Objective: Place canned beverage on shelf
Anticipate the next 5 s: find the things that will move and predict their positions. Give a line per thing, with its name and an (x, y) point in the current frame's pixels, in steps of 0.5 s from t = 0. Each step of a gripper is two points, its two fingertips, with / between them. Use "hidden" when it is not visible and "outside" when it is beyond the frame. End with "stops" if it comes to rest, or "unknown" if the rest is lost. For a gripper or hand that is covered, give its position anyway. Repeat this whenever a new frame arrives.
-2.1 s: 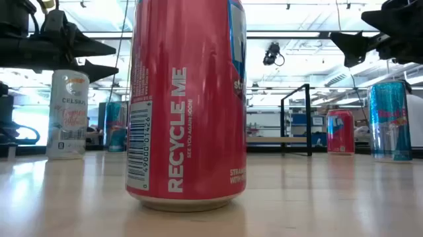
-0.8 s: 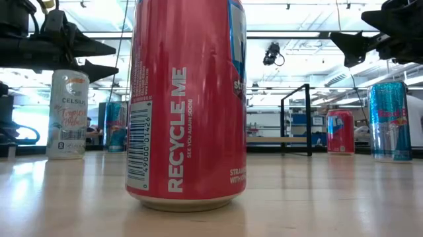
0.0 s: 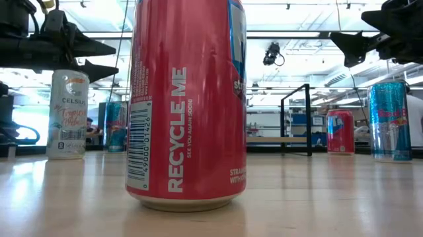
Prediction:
robot's left gripper: (118, 71)/(116, 53) (118, 71)/(116, 53) (118, 71)/(116, 53) (118, 71)/(116, 53) (118, 71)/(116, 53) (118, 70)/(116, 51) (119, 68)/(116, 49) (119, 64)/(115, 45) (119, 63)/(115, 44) (119, 66)/(115, 47) (118, 69)/(115, 51)
robot's right gripper: (359, 19)/(329, 38) (359, 19)/(329, 38) (359, 19)/(329, 38) (359, 19)/(329, 38) (359, 19)/(329, 38) (359, 18)/(329, 38) (353, 19)/(327, 39) outside/(327, 29) (343, 5)/(324, 34) (346, 1)/(325, 30) (331, 3)/(314, 32)

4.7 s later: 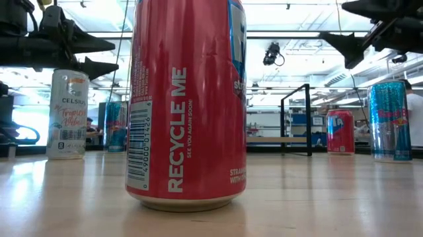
robot's left gripper: (119, 67)/(115, 48) (118, 69)/(115, 51) (118, 69)/(115, 51) (119, 62)/(115, 43) (115, 36)/(105, 13) (131, 37)/(125, 17) (143, 47)/(140, 28) stops
robot's right gripper: (339, 10)/(320, 38) (327, 6)/(311, 34) outside/(298, 14) outside/(250, 10) (238, 8)/(219, 30) (227, 37)/(209, 56) (233, 29)/(208, 44) (227, 40)/(202, 52) (224, 50)/(198, 63) (222, 44)/(197, 57) (227, 54)/(202, 68)

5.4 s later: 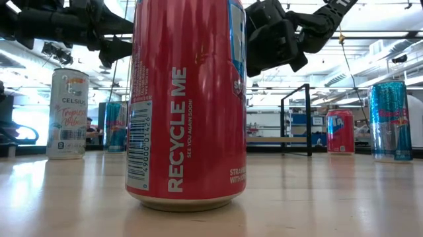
white and blue Celsius can: hidden hidden hidden hidden hidden hidden hidden (264, 95) (273, 104) (272, 108) (270, 111)
robot's right gripper: (222, 58)/(199, 70) (221, 59)/(199, 71) (216, 62)/(200, 71) (196, 66)/(193, 74) (188, 67)/(196, 72) (204, 58)/(216, 60) (237, 44)/(250, 46) (257, 72)/(272, 75) (263, 85)/(278, 86) (260, 92)/(275, 91) (258, 93)/(275, 93)

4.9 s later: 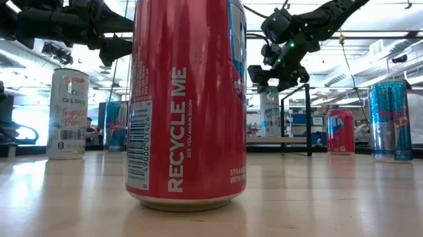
robot's right gripper: (258, 93)/(275, 93) (257, 94)/(275, 94) (256, 89)/(275, 89) (258, 58)/(273, 63) (290, 50)/(301, 60) (324, 54)/(334, 67) (341, 64)/(355, 69) (338, 71)/(358, 71) (330, 88)/(350, 87) (329, 104)/(351, 103) (328, 116)/(351, 114)

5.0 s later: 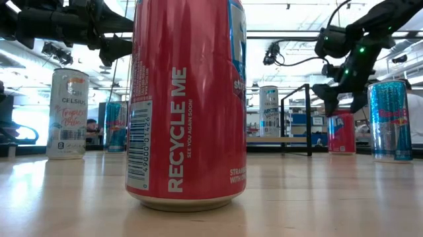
red Fanta can: (342, 132) (337, 118) (333, 104) (320, 80) (292, 56) (267, 66) (254, 89) (247, 106) (244, 112) stops
robot's right gripper: (328, 116)/(351, 114) (328, 121)/(347, 117) (323, 106)/(340, 106) (314, 65)/(330, 67) (287, 35)/(299, 43) (259, 49)/(267, 55) (246, 71)/(250, 76) (241, 90)/(242, 92) (239, 98)/(240, 98) stops

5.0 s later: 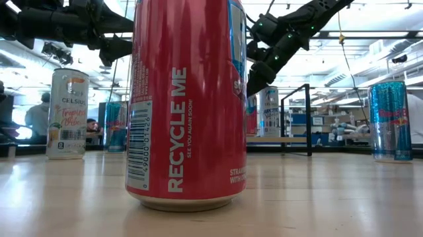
robot's right gripper: (239, 98)/(239, 98) (235, 90)/(237, 90) (239, 62)/(242, 67) (248, 84)/(249, 88) (245, 105)/(245, 106) (243, 104)/(245, 104) (245, 105)/(247, 105) (238, 100)/(241, 101) (233, 77)/(236, 79) (245, 86)/(247, 87) (244, 87)/(244, 87)

